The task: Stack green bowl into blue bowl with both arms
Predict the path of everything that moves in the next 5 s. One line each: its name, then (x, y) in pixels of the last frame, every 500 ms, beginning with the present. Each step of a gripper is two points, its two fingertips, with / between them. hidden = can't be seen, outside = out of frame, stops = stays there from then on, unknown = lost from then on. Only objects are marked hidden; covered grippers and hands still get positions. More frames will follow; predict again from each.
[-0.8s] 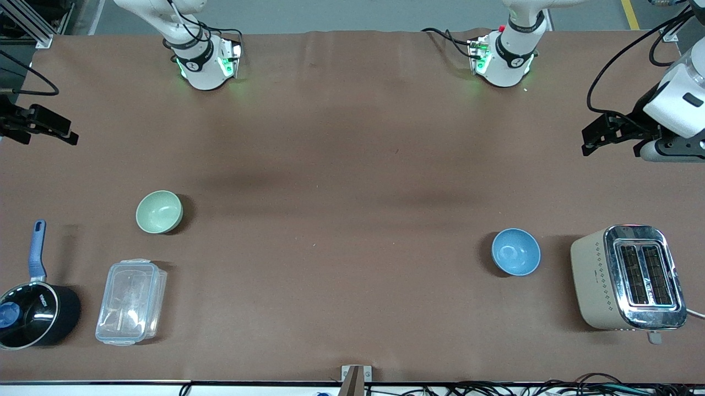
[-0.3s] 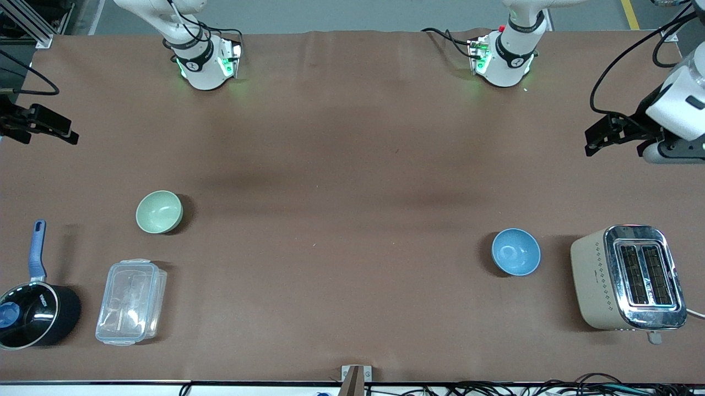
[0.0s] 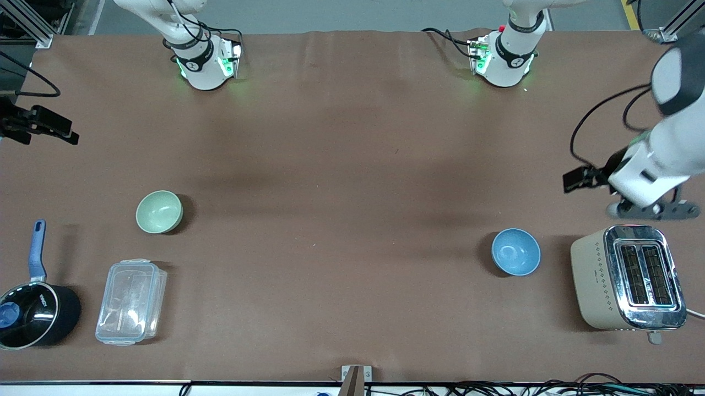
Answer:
green bowl: (159, 212) (159, 212) (159, 212) (159, 212) (166, 206) (172, 195) (190, 195) (221, 200) (264, 204) (316, 195) (337, 192)
blue bowl: (515, 252) (515, 252) (515, 252) (515, 252) (514, 252) (496, 255) (399, 219) (348, 198) (339, 191) (339, 191) hidden
robot's left gripper: (567, 189)/(609, 189) (536, 232)/(571, 232) (519, 246)/(549, 245) (519, 250)/(543, 250) (523, 251)/(536, 251) (516, 254)/(518, 253) (415, 221)/(417, 221) (355, 189)/(356, 189) (360, 214)/(377, 213) (476, 231)/(515, 227) (555, 202)/(601, 201)
robot's right gripper: (32, 140)/(76, 141) (77, 193)/(112, 193) (116, 211)/(146, 210) (134, 210)/(158, 209) (147, 210)/(152, 209) (151, 197)/(152, 197) (159, 191)/(161, 191) (205, 200)/(206, 201) (239, 200)/(241, 200) (298, 188)/(300, 189) (317, 185)/(319, 186)

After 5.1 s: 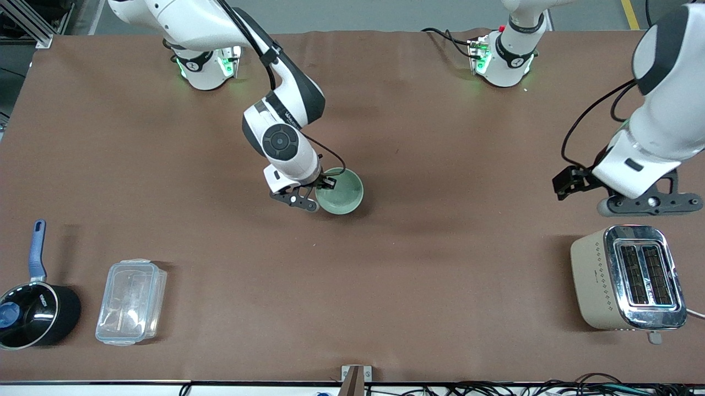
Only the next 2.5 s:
robot's left gripper: (560, 197)/(607, 195) (563, 172)/(610, 171) (571, 165)/(619, 164) (569, 163)/(616, 163) (567, 162)/(612, 162) (571, 158)/(617, 158)
robot's right gripper: (318, 185)/(320, 185) (320, 182)/(321, 182) (321, 181)/(322, 182) (303, 179)/(323, 186) (189, 174)/(222, 186) (54, 162)/(94, 170)

